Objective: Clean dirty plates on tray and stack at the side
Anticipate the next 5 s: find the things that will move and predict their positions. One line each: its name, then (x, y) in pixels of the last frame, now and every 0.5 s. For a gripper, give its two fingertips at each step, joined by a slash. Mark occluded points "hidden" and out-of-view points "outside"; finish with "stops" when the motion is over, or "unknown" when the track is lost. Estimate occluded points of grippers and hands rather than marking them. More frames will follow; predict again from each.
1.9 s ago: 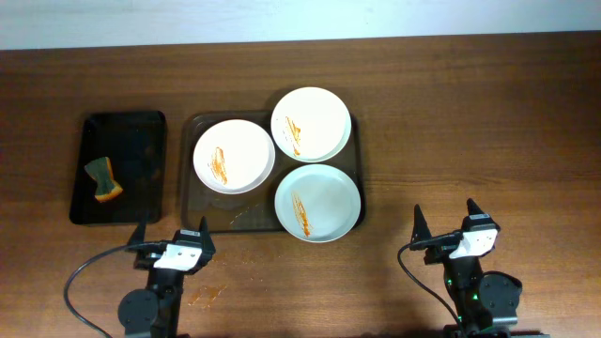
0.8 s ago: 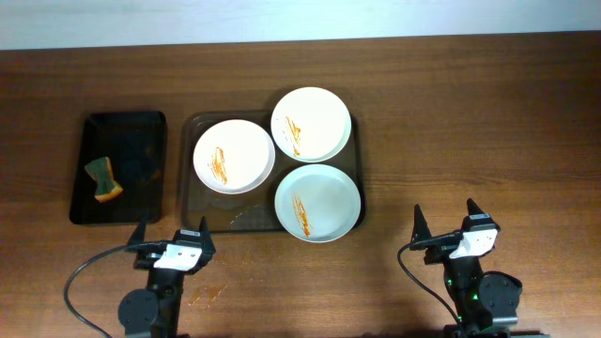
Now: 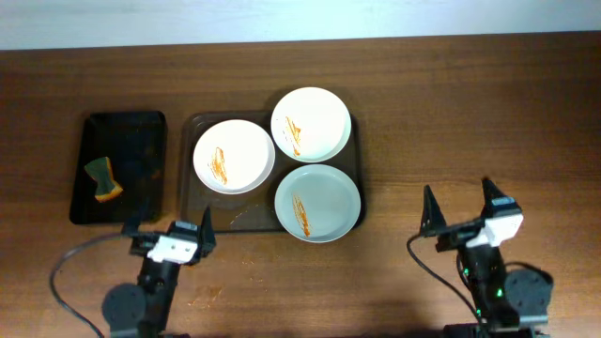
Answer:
green and yellow sponge: (103, 179) hidden (103, 179) (103, 179) (103, 179) (103, 179) (103, 179) (103, 179) (105, 181) (105, 181) (117, 178)
robot's left gripper: (149, 193)/(204, 206) (165, 125)/(212, 147) (187, 138)/(224, 150) (136, 119)/(184, 113) (128, 123)/(176, 115) (126, 128)/(174, 119) (105, 181)/(146, 159) (95, 187)/(130, 173) (103, 192)/(123, 184) (100, 185)/(119, 176) (118, 173)/(118, 173)
robot's right gripper: (428, 186)/(482, 177) (412, 142)/(461, 135) (389, 116)/(430, 115) (294, 117)/(328, 115) (269, 161)/(281, 162) (268, 157)/(273, 158) (270, 165)/(271, 165) stops

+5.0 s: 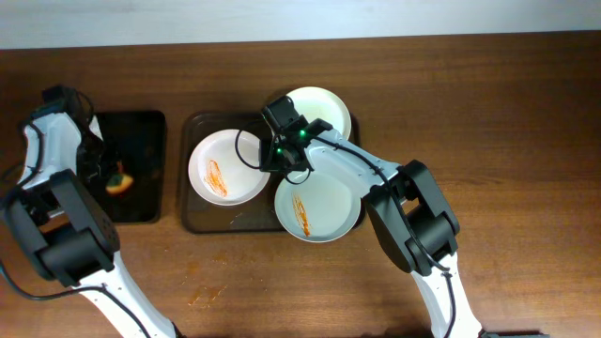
green and yellow sponge: (117, 178) (174, 174) (219, 174) (216, 188) (212, 180) (207, 172) (212, 171) (219, 188) (218, 180) (227, 176) (228, 182)
robot's left gripper: (118, 173)/(118, 173) (207, 149)/(207, 149) (230, 181)/(230, 181) (210, 193)/(210, 193) (211, 197)/(211, 197) (206, 171)/(206, 171) (224, 157)/(224, 157) (208, 184)/(208, 184) (224, 174)/(224, 174) (204, 182)/(204, 182) (211, 168)/(211, 168)
robot's right gripper: (267, 164)/(268, 164) (268, 164)/(268, 164) (268, 163)/(268, 163) (263, 165)/(264, 165) (257, 157)/(262, 157) (266, 168)/(266, 168) stops

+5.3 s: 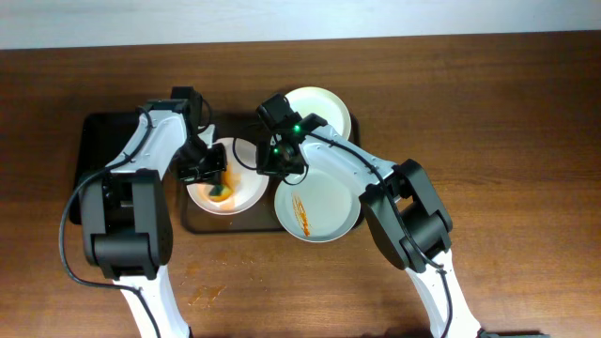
green and yellow sponge: (222, 185) (209, 184) (208, 158) (201, 144) (181, 142) (165, 142) (165, 142) (165, 142) (165, 141) (165, 141) (182, 139)
pale pink plate: (227, 176) (227, 176) (227, 175) (228, 173) (232, 161) (236, 139) (236, 136) (242, 153) (309, 153) (376, 152) (425, 152)
robot's left gripper: (219, 184)/(219, 184) (204, 173)/(204, 173) (228, 178)/(228, 178) (194, 143)/(194, 143) (183, 141)/(183, 141) (164, 143)/(164, 143) (164, 143)/(164, 143) (164, 143)/(164, 143) (163, 142)/(163, 142) (163, 141)/(163, 141) (180, 137)/(180, 137)
robot's right gripper: (266, 170)/(266, 170) (266, 170)/(266, 170) (266, 171)/(267, 171) (264, 165)/(267, 165) (278, 155)/(278, 155) (269, 125)/(270, 125) (254, 125)/(254, 124) (266, 144)/(266, 144) (435, 122)/(435, 122) (460, 169)/(461, 169) (412, 140)/(427, 148)

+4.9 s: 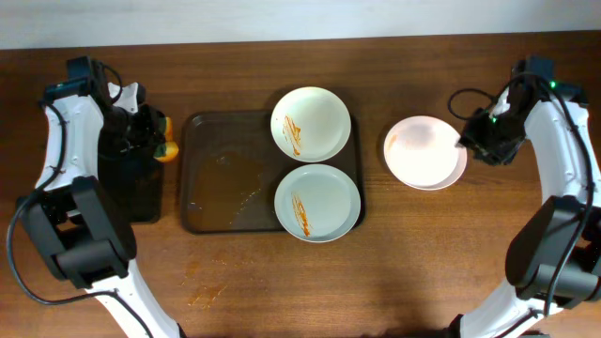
green and yellow sponge: (165, 141) (194, 138) (193, 138) (193, 138) (193, 138) (195, 140) (213, 156) (233, 183) (234, 184) (213, 191) (225, 182)
pale blue plate: (317, 203) (317, 203) (314, 204) (287, 208) (252, 184) (249, 185) (241, 176) (240, 176) (233, 176) (230, 181) (236, 172)
robot's left gripper: (165, 140)/(165, 140) (191, 137)/(191, 137) (191, 137)/(191, 137) (191, 137)/(191, 137) (191, 137)/(191, 137) (191, 139)/(191, 139) (211, 157)/(211, 157) (249, 190)/(249, 190) (229, 187)/(229, 187) (217, 204)/(217, 204) (226, 172)/(226, 172)
robot's right gripper: (454, 144)/(469, 153) (348, 182)/(363, 185) (353, 198)/(361, 200) (327, 204)/(327, 204) (294, 187)/(294, 187) (288, 185)/(292, 186) (280, 179)/(281, 179) (281, 180)/(281, 180) (273, 182)/(273, 182) (273, 183)/(274, 183) (278, 176)/(278, 176)

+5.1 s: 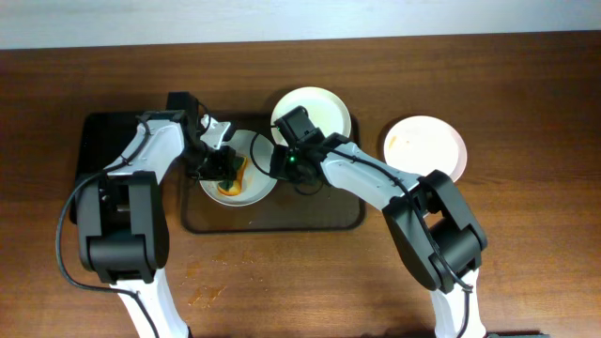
green and yellow sponge: (232, 177) (224, 172) (224, 168) (227, 174) (210, 176) (212, 170) (214, 164) (215, 159) stops
pale blue plate: (239, 168) (236, 169) (235, 169) (235, 169) (239, 166) (260, 161) (280, 157) (297, 146) (298, 121) (308, 129) (412, 143)
robot's left gripper: (235, 177)/(235, 177) (226, 163)/(226, 163) (225, 167)/(225, 167) (257, 172)/(257, 172) (209, 170)/(209, 170) (229, 154)/(229, 154) (209, 151)/(209, 151) (213, 159)/(213, 159) stops
robot's right gripper: (278, 171)/(279, 171) (274, 173)/(275, 173) (273, 175)/(273, 175) (272, 176)/(273, 176) (273, 176)/(273, 176) (272, 178)/(272, 178) (302, 176)/(302, 176) (332, 137)/(332, 137) (332, 121)/(333, 121) (345, 129)/(345, 129) (484, 144)/(484, 144)

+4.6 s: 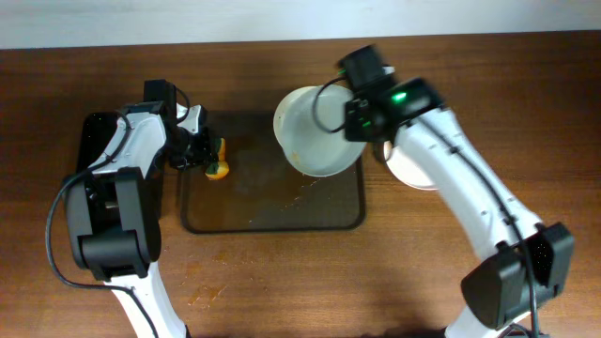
green and yellow sponge: (217, 160) (217, 160) (217, 160) (217, 160) (217, 160) (217, 160) (217, 160) (215, 152) (222, 146) (245, 153) (253, 158)
pale blue plate: (322, 131) (435, 146) (425, 152) stops
cream white plate: (314, 124) (314, 124) (314, 124) (314, 124) (314, 148) (315, 154) (315, 154) (288, 159) (266, 160) (263, 157) (261, 157)
robot's left gripper: (216, 160)/(216, 160) (215, 159)/(215, 159) (215, 159)/(215, 159) (215, 159)/(215, 159) (215, 159)/(215, 159) (215, 159)/(215, 159) (215, 159)/(215, 159) (215, 159)/(215, 159) (215, 141)/(215, 141) (238, 153)/(238, 153) (261, 145)/(261, 145)
robot's right gripper: (365, 125)/(366, 125) (474, 158)/(476, 159) (371, 98)/(389, 105) (347, 137)/(349, 138) (316, 177)/(318, 178) (326, 151)/(340, 154) (346, 155)/(357, 155) (309, 167)/(309, 167) (301, 163)/(301, 163) stops

